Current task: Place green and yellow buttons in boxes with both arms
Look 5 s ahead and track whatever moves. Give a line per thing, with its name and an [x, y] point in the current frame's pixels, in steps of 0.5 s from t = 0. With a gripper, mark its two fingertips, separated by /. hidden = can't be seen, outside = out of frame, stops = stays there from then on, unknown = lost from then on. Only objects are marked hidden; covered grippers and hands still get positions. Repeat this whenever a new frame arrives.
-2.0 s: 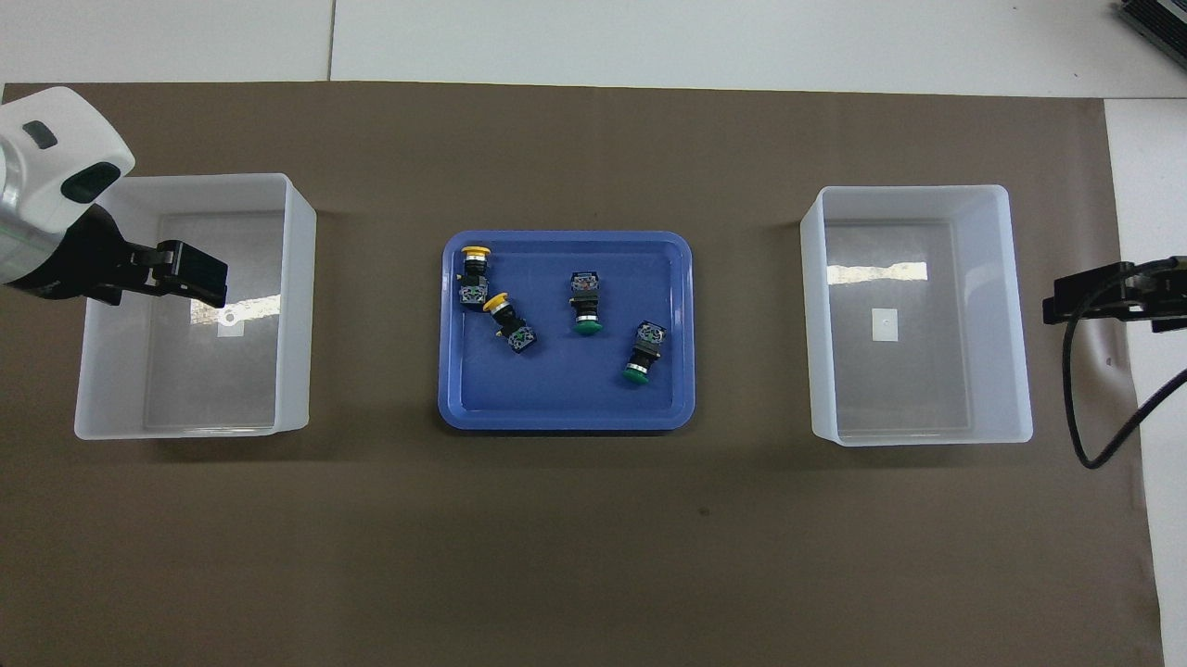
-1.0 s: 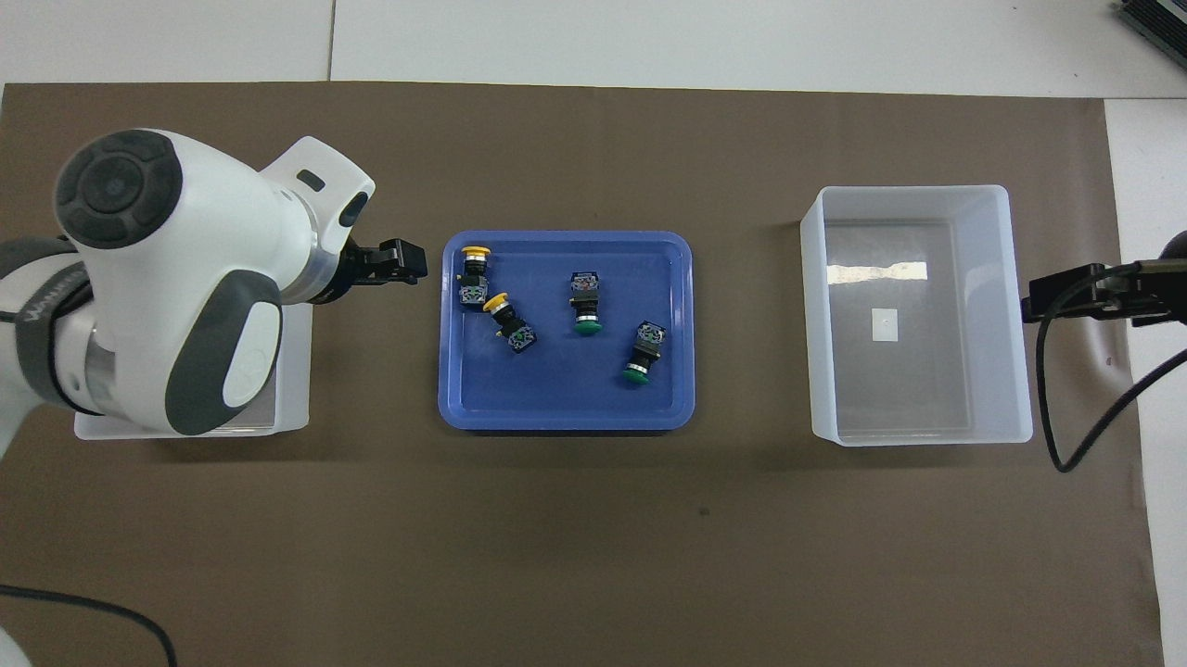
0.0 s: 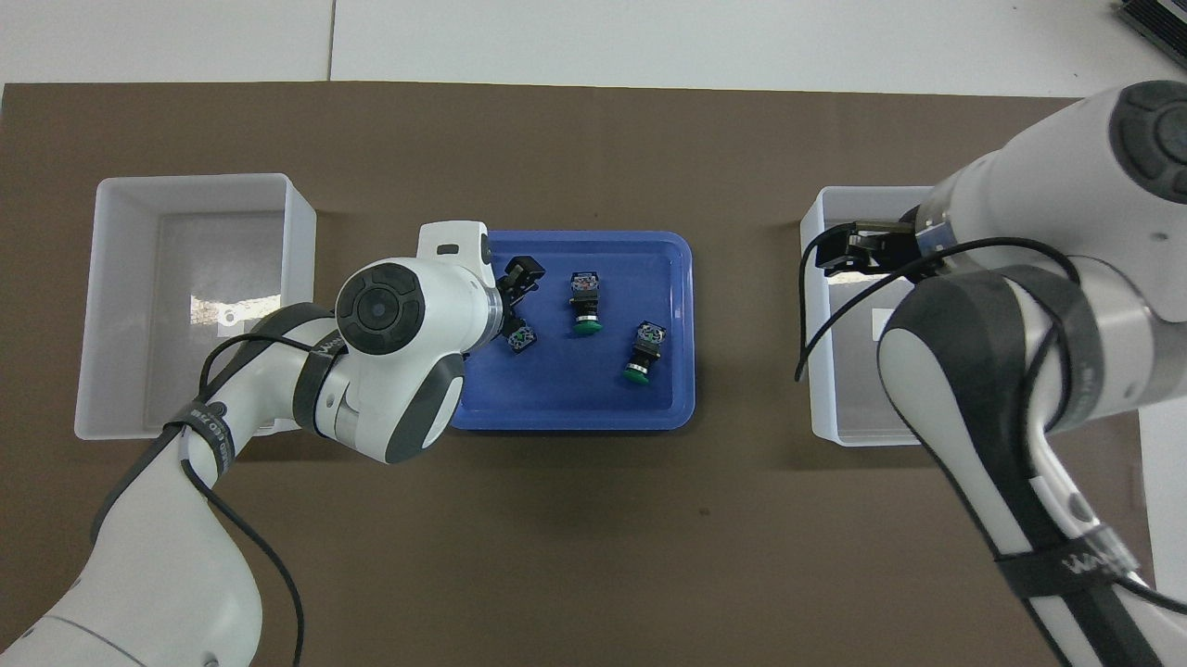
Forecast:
yellow button: [508, 321] [508, 321] [519, 319] [451, 263] [290, 251] [206, 262] [212, 268] [261, 296] [261, 296] hidden [261, 296]
green button: [644, 352] [644, 352] [644, 352] [644, 352] [645, 345] [745, 305] [778, 303] [901, 321] [896, 322] hidden hidden
robot's left gripper: [532, 285]/[492, 334] [533, 301]/[508, 337] [531, 308]/[514, 331] [460, 248]/[443, 275] [311, 240]/[286, 262] [232, 258]/[202, 270] [263, 297]/[234, 303] [264, 281]/[206, 292] [306, 243]/[243, 262] [443, 253]/[383, 268] [505, 270]/[451, 274]
robot's right gripper: [853, 279]/[776, 263] [734, 316]/[674, 280] [668, 359]/[623, 311] [666, 360]/[634, 326] [665, 351]/[642, 327] [779, 299]/[745, 278] [934, 288]/[899, 290] [927, 303]/[896, 310] [938, 273]/[874, 289] [805, 280]/[734, 278] [744, 298]/[677, 290]

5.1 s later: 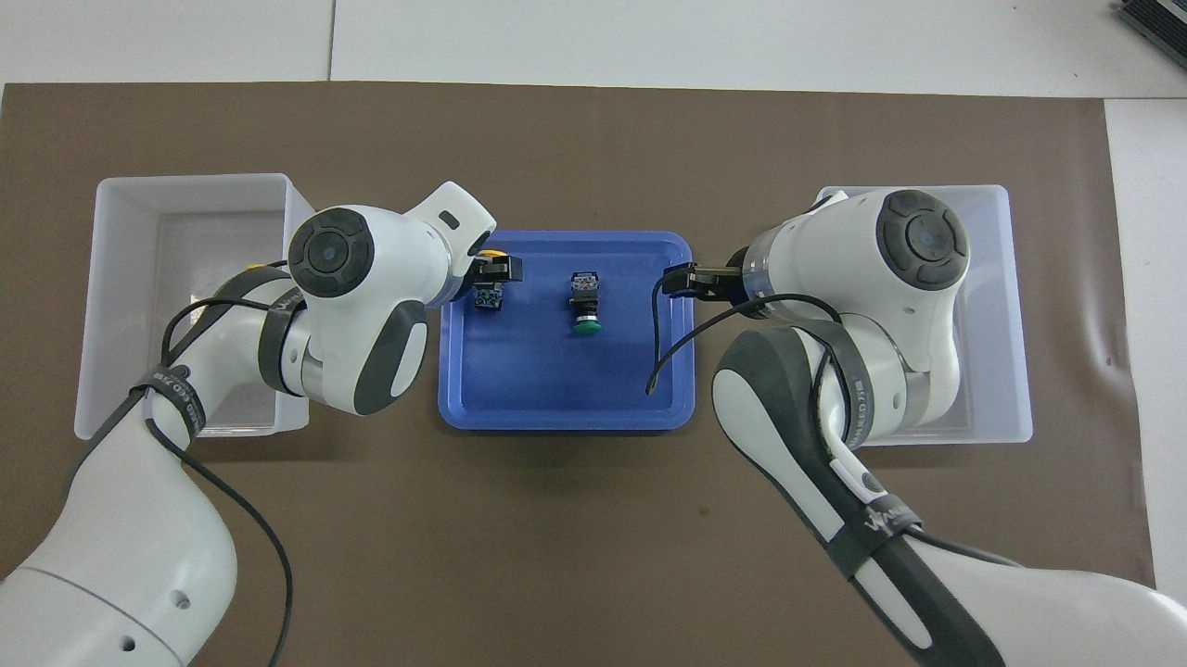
yellow button: [490, 280] [490, 280] [459, 261] [364, 237] [184, 231] [187, 271] [211, 285] stops
green button: [586, 304] [586, 304] [586, 304] [585, 304] [587, 299] [662, 261] [875, 284] [890, 328] [877, 350] stops
robot's left gripper: [508, 272]/[455, 276] [506, 288]/[472, 290] [476, 273]/[449, 276] [317, 229]/[286, 236] [194, 243]/[163, 249] [203, 284]/[174, 289] [213, 280]/[154, 289] [178, 266]/[100, 274] [228, 283]/[139, 291] [163, 331]/[55, 339] [198, 357]/[97, 364]
robot's right gripper: [745, 298]/[677, 290] [704, 289]/[639, 280] [653, 290]/[591, 283] [620, 293]/[564, 289] [598, 291]/[570, 289] [685, 245]/[655, 243] [878, 266]/[851, 275] [892, 327]/[868, 338] [906, 323]/[860, 342] [985, 274]/[910, 279] [1091, 260]/[995, 255]

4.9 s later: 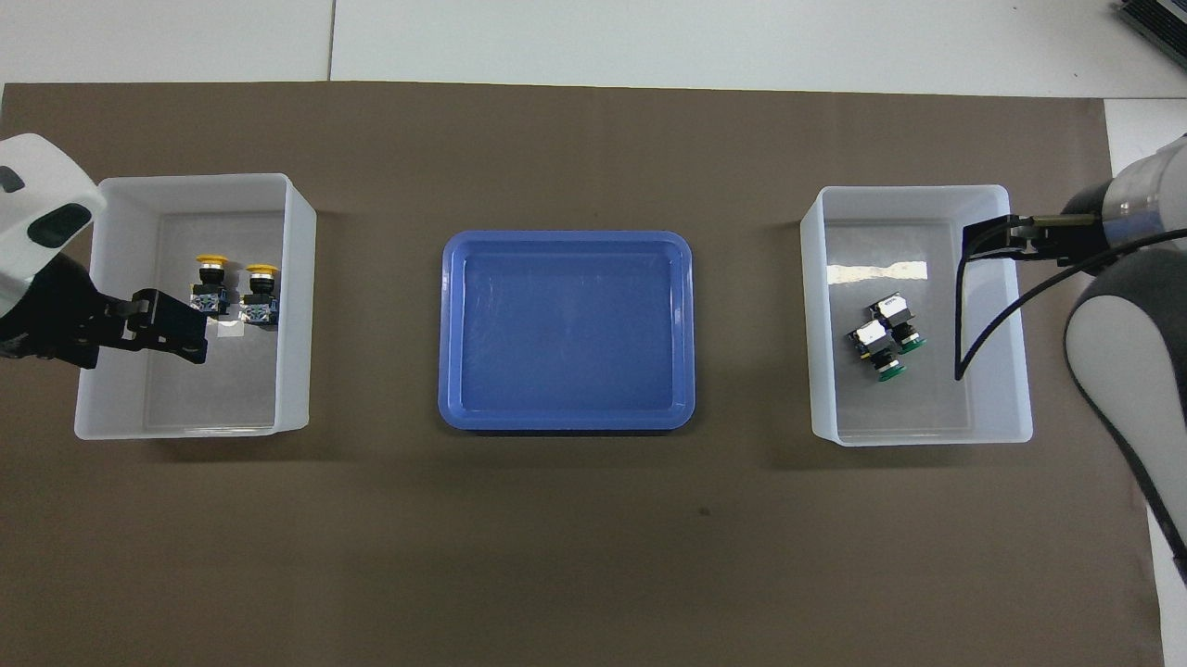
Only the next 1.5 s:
robot's left gripper: [195, 353]/[93, 359] [196, 356]/[93, 363] [200, 333]/[98, 339] [261, 333]/[159, 330]
robot's right gripper: [1059, 254]/[969, 250] [1141, 287]/[1038, 279] [1142, 297]/[1033, 292] [1159, 303]/[1048, 298]

